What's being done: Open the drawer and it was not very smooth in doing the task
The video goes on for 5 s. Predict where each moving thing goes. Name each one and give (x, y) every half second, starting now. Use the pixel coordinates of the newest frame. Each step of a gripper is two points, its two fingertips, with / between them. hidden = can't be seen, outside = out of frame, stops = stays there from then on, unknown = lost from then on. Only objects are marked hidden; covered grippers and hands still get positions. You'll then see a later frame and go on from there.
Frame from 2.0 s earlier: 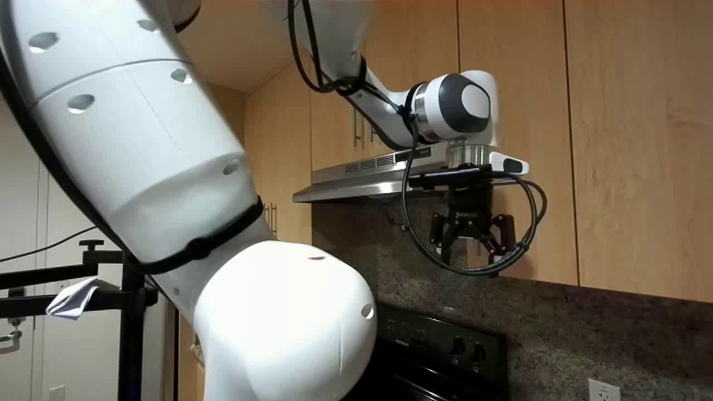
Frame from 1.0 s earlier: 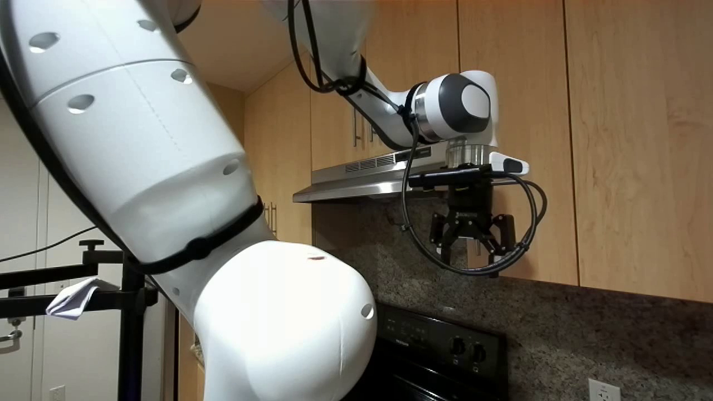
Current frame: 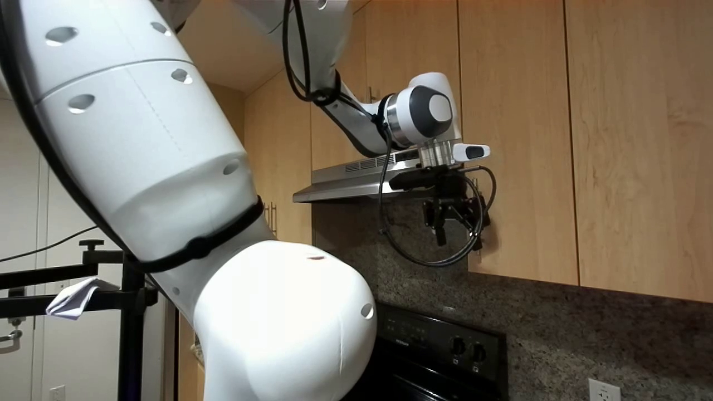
gripper: (477, 249)/(445, 245) (486, 229)/(453, 230) (484, 228)/(450, 230) (485, 234)/(452, 233) (499, 231)/(466, 228) (496, 224)/(463, 221) (493, 220)/(469, 219) (482, 223)/(474, 223) stops

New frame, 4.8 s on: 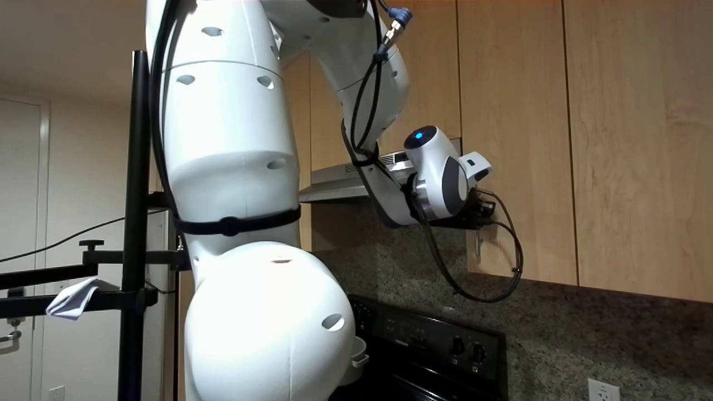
gripper: (481, 224)/(476, 223) (480, 224)/(475, 223) (478, 224)/(473, 223) (464, 230)/(458, 230) (433, 238)/(426, 237) (482, 217)/(459, 216) (486, 214)/(450, 213) (493, 209)/(458, 210) (492, 212)/(459, 214) (494, 218)/(468, 218) (486, 222)/(476, 222)

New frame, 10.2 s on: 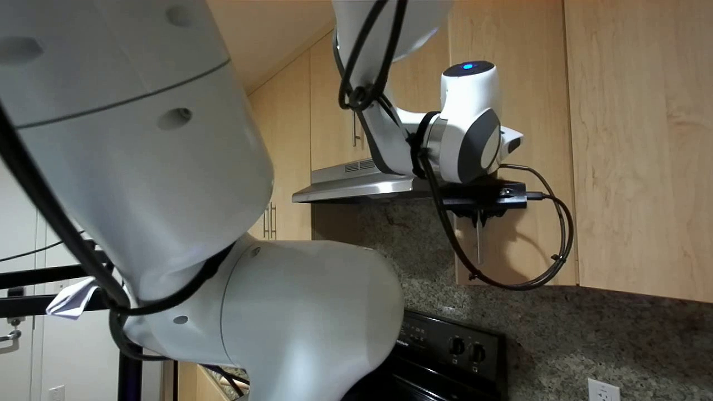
gripper: (482, 225)/(476, 225) (491, 221)/(478, 221) (513, 198)/(477, 200) (492, 192)/(448, 197) (452, 190)/(414, 197) (445, 176)/(416, 181) (478, 161)/(453, 167) (487, 158)/(463, 165) (488, 160)/(465, 165) stops

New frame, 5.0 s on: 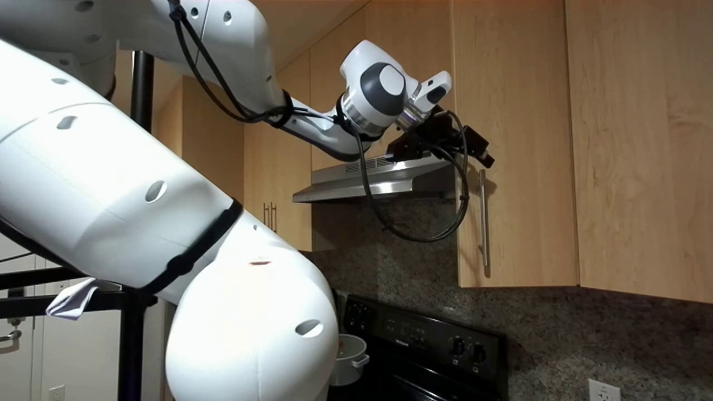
wooden cabinet door with metal handle: (515, 144) (517, 145) (519, 145) (520, 145) (521, 146) (521, 146) (521, 146) (522, 146) (522, 146) (527, 147) (534, 148)
gripper: (490, 164)/(464, 165) (500, 163)/(468, 166) (510, 165)/(469, 172) (532, 148)/(486, 161) (551, 143)/(500, 157) (504, 144)/(462, 162) (482, 156)/(446, 171) (501, 155)/(470, 164) (505, 154)/(478, 160) (530, 153)/(495, 159) (553, 156)/(504, 164)

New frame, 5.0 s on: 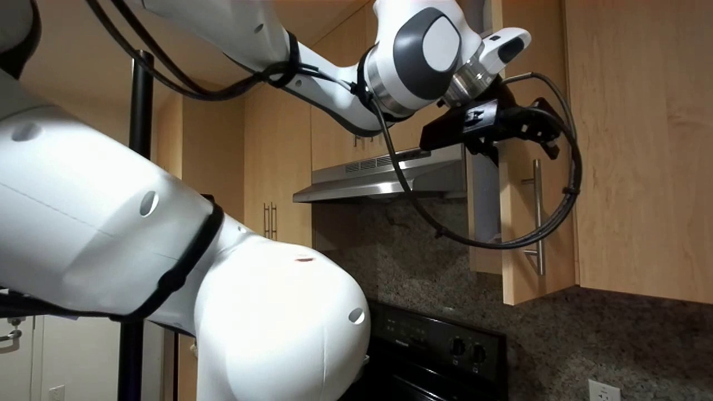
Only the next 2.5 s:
gripper: (553, 156)/(504, 164) (590, 140)/(526, 153) (573, 161)/(509, 171) (511, 218)/(459, 219) (460, 259)/(420, 255) (452, 273)/(423, 262)

